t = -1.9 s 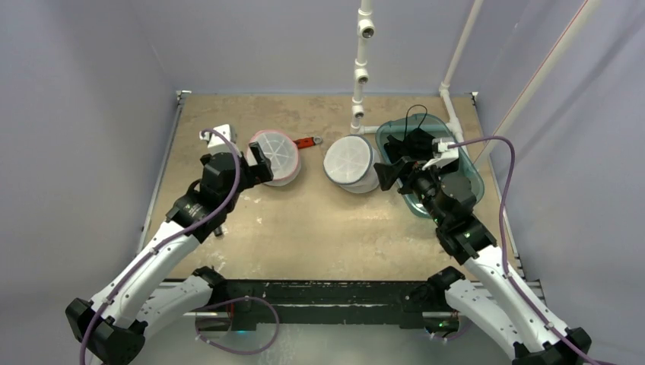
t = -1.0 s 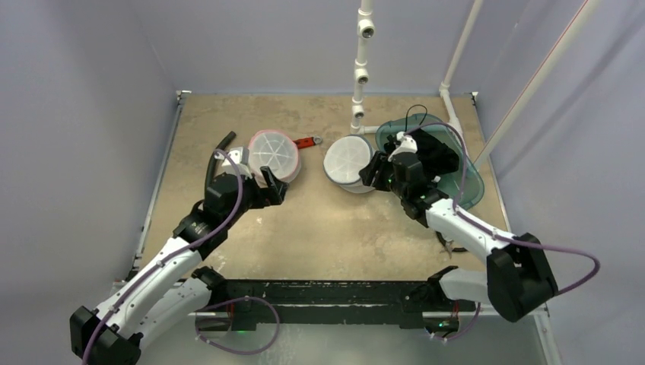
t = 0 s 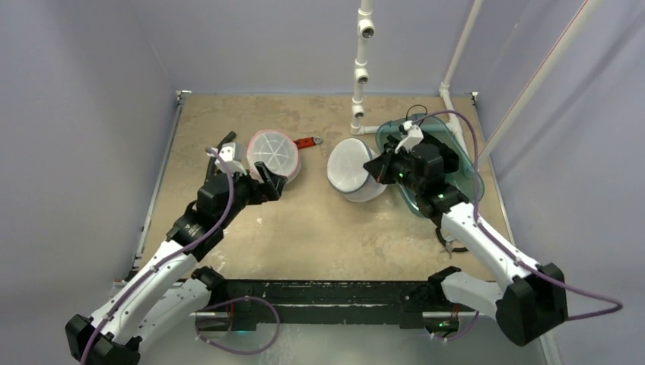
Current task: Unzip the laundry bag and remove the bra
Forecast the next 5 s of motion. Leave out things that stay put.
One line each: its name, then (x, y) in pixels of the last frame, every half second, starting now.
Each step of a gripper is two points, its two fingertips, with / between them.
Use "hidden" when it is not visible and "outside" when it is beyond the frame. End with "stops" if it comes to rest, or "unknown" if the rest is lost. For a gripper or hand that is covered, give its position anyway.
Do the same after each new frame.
white mesh laundry bag with blue-grey zipper: (356, 169) (336, 192) (328, 217) (326, 222) (325, 222) (325, 205) (313, 193) (312, 198) stops
robot's left gripper: (260, 180)/(286, 178) (292, 155)/(311, 174) (318, 181)/(323, 205) (322, 192)/(327, 212) (323, 208)/(324, 209) (315, 183)/(316, 184) (296, 180)/(296, 179) (296, 187)/(296, 186) stops
robot's right gripper: (365, 164)/(365, 164) (354, 191)/(354, 191) (349, 210)/(349, 210) (346, 217)/(346, 217) (345, 221)/(347, 205) (361, 191)/(379, 177) (354, 204)/(368, 198) (339, 209)/(353, 204) (328, 217)/(338, 210) (323, 216)/(331, 209) (322, 218)/(328, 211)

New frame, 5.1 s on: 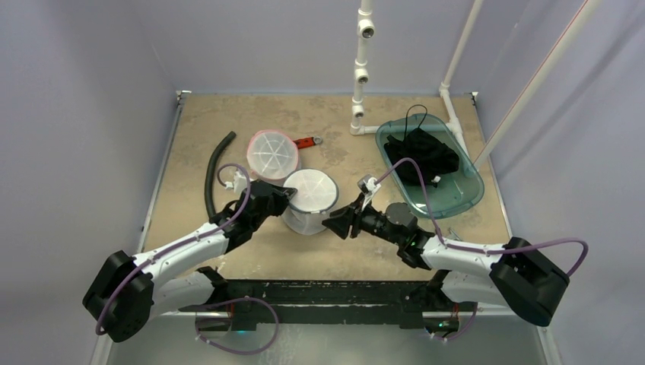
white mesh laundry bag with blue-grey zipper: (309, 202) (309, 202) (309, 202) (309, 202) (309, 202) (309, 202) (310, 202) (317, 202) (322, 201) stops
robot's left gripper: (294, 191)/(295, 190) (294, 191)/(294, 190) (295, 192)/(295, 191) (295, 192)/(295, 191) (295, 191)/(296, 190) (296, 191)/(296, 190) (296, 192)/(296, 190) (305, 192)/(305, 191) (303, 189)/(321, 175) (290, 214)/(307, 196) (321, 220)/(336, 206)
robot's right gripper: (322, 221)/(329, 214) (321, 224)/(328, 217) (318, 219)/(325, 212) (318, 219)/(323, 214) (320, 216)/(322, 213) (321, 215)/(321, 214) (322, 213)/(322, 213) (341, 209)/(341, 209) (349, 207)/(349, 207) stops

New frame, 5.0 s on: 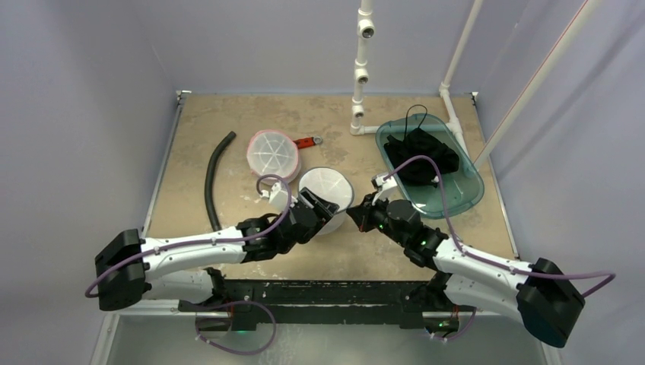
white mesh laundry bag with blue-grey zipper: (324, 201) (323, 198) (324, 193) (327, 191) (334, 195) (335, 198) (332, 199) (330, 198) (328, 194) (330, 195) (337, 197)
robot's left gripper: (322, 220)/(336, 206) (323, 206)/(328, 201) (319, 193)/(320, 192) (318, 193)/(319, 192) (315, 194)/(330, 189) (317, 206)/(334, 196) (333, 232)/(349, 218) (333, 213)/(338, 207) (321, 197)/(322, 197) (317, 195)/(318, 195) (310, 189)/(322, 185)

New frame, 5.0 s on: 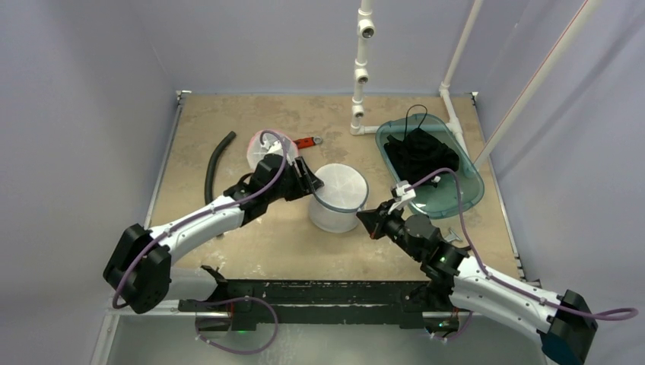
robot's left gripper: (309, 189)/(323, 184) (297, 202)/(313, 191) (337, 240)/(355, 228) (338, 220)/(347, 209) (330, 200)/(331, 199) (320, 194)/(321, 193) (321, 193)/(322, 193) (333, 186)/(334, 186) (310, 196)/(330, 194) (325, 219)/(341, 209) (336, 216)/(344, 208)

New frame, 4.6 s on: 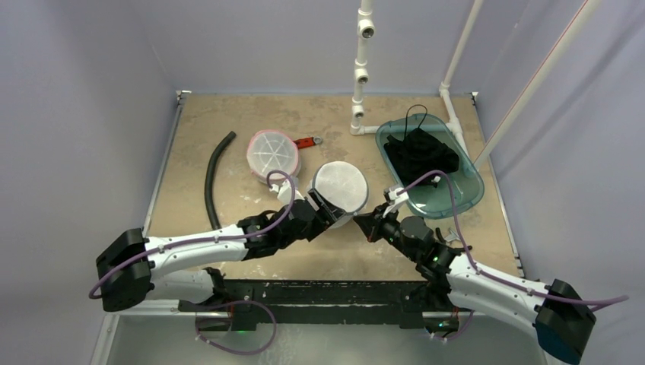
robot's left gripper: (329, 222)/(344, 211) (337, 213)/(340, 209) (331, 202)/(331, 201) (319, 198)/(320, 197) (322, 191)/(323, 191) (309, 202)/(323, 194) (336, 226)/(350, 215) (342, 214)/(351, 204) (338, 202)/(339, 201) (326, 195)/(327, 194) (317, 202)/(322, 200)

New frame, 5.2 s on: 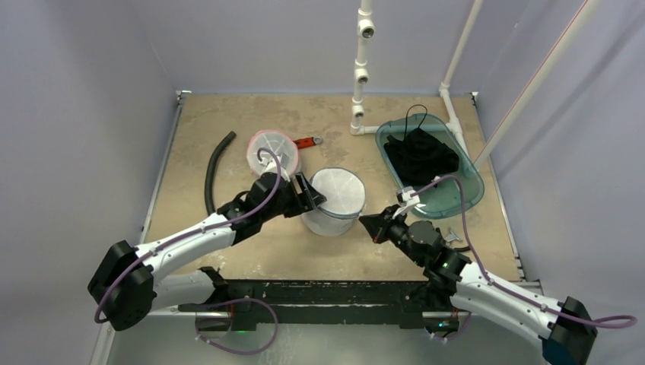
robot's left gripper: (308, 204)/(324, 199) (319, 215)/(334, 206) (325, 213)/(335, 206) (323, 204)/(325, 203) (323, 205)/(324, 204) (307, 204)/(324, 197) (302, 163)/(320, 164) (301, 179)/(314, 180) (309, 182)/(318, 183) (320, 184)/(321, 184) (320, 187)/(321, 187)
robot's right gripper: (361, 216)/(361, 216) (358, 218)/(358, 218) (356, 220)/(356, 220) (359, 218)/(359, 218) (360, 217)/(360, 217) (348, 215)/(371, 207) (351, 209)/(372, 206) (343, 198)/(362, 196) (337, 199)/(356, 196) (337, 197)/(356, 195) (322, 181)/(339, 182)

